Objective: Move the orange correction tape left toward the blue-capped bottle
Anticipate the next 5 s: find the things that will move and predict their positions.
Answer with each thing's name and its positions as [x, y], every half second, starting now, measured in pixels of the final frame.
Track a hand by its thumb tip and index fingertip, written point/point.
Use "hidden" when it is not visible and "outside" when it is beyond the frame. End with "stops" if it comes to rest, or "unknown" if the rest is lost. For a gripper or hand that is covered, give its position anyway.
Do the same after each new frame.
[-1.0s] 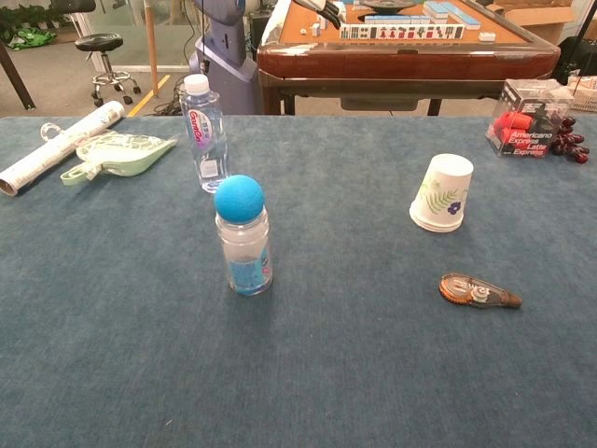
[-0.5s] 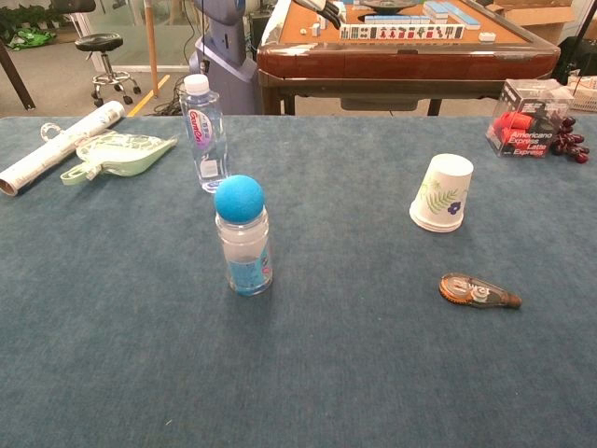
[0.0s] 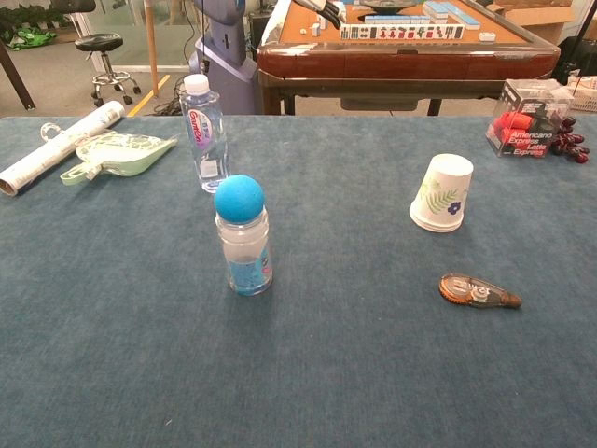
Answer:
orange correction tape: [477, 291] [477, 291] [477, 291] [477, 291] [477, 291] [477, 291] [477, 291] [476, 291] [475, 291] [451, 286] [418, 277]
five-fingered robot hand: outside [589, 276]/[529, 164] [568, 293]/[506, 185] [548, 304]/[484, 202] [541, 285]/[517, 237] [541, 290]/[540, 262] [538, 287]/[574, 266] [533, 296]/[568, 273] [523, 301]/[555, 280] [496, 298]/[528, 274] [463, 286]/[492, 262]

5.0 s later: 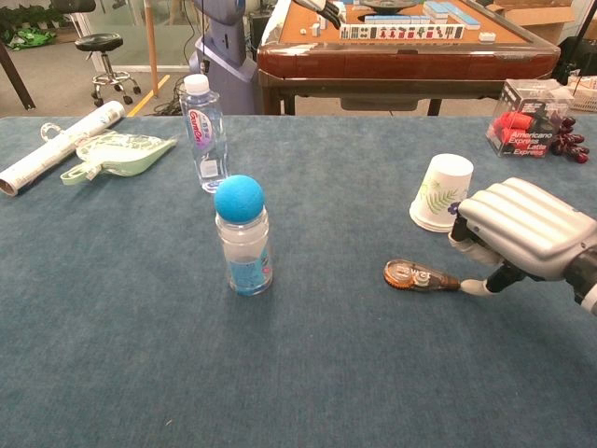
orange correction tape: [418, 277] [398, 273] [388, 272] [388, 272] [387, 271] [383, 269] [371, 264] [357, 258] [345, 253] stops
five-fingered robot hand: [463, 286]/[492, 262] [440, 273]/[465, 247] [422, 264]/[450, 238] [415, 270]/[443, 243] [410, 286]/[435, 259] [401, 281]/[423, 253] [388, 272]/[409, 244] [375, 261]/[396, 234] [364, 251]/[385, 225] [387, 234]/[415, 204] [537, 206]/[548, 173]

